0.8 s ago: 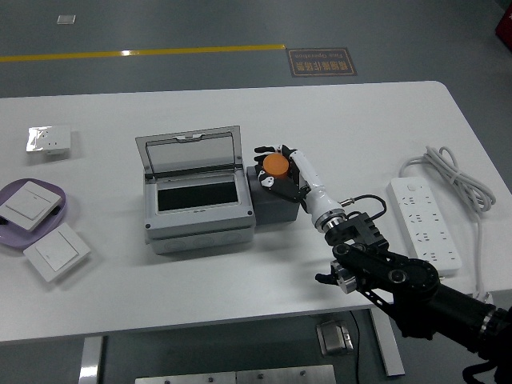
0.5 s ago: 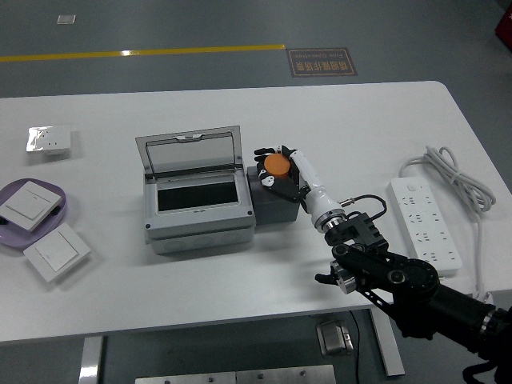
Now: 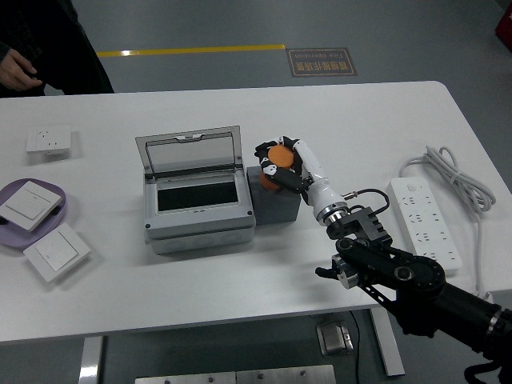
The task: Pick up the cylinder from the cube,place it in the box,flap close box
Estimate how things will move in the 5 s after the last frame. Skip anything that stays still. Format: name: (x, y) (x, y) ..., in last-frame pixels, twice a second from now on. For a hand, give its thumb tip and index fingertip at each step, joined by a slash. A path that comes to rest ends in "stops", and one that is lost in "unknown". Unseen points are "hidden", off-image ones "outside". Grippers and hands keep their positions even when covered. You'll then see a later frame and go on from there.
orange cylinder: (275, 167) (249, 158) (211, 167) (194, 196) (206, 194) (205, 194) (211, 194) (215, 194) stops
transparent hinged box lid: (190, 152) (190, 152) (190, 152) (191, 154) (191, 154) (191, 154) (191, 154) (191, 154) (191, 154) (192, 155) (193, 166)
white and black robot hand: (263, 162)/(255, 149) (235, 153)/(225, 139) (185, 163)/(171, 148) (165, 207)/(157, 175) (182, 209)/(172, 174) (180, 209)/(171, 175) (176, 213)/(172, 172) (170, 205)/(172, 159) (171, 150)/(181, 108) (210, 133)/(223, 99) (213, 169)/(213, 140)
human hand on the left: (36, 72)/(42, 82) (93, 89)/(96, 104) (137, 127)/(129, 168) (158, 139)/(141, 181) (162, 138)/(142, 182) (166, 134)/(143, 181) (166, 134)/(143, 181) (168, 134)/(143, 181) stops
human hand on the right: outside (249, 54)/(253, 61) (223, 113)/(255, 143) (217, 132)/(248, 166) (218, 132)/(246, 166) (221, 130)/(246, 166) (222, 130)/(246, 166) (224, 130)/(246, 166) (226, 129)/(246, 166) (226, 130)/(246, 166) (225, 135)/(249, 164)

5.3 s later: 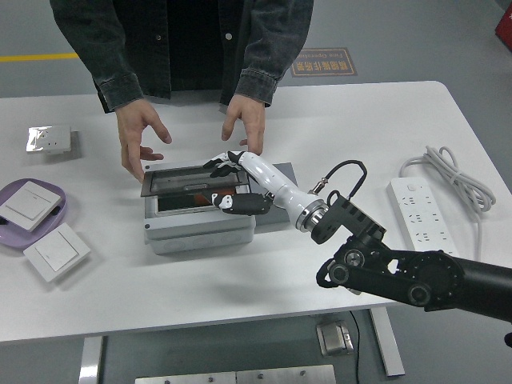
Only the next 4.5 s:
white and black robot hand: (212, 198)/(203, 166) (242, 176)/(236, 146) (311, 144)/(314, 125) (340, 140)/(345, 126) (348, 136)/(352, 124) (355, 130)/(358, 119) (365, 130)/(368, 120) (376, 124)/(380, 115) (386, 118)/(390, 110) (390, 118)/(394, 110)
human hand on the left: (169, 142)/(144, 182) (116, 100)/(92, 133) (38, 97)/(29, 105) outside outside outside outside outside outside outside
human hand on the right: (225, 139)/(254, 162) (231, 115)/(243, 130) outside outside outside outside outside outside outside outside

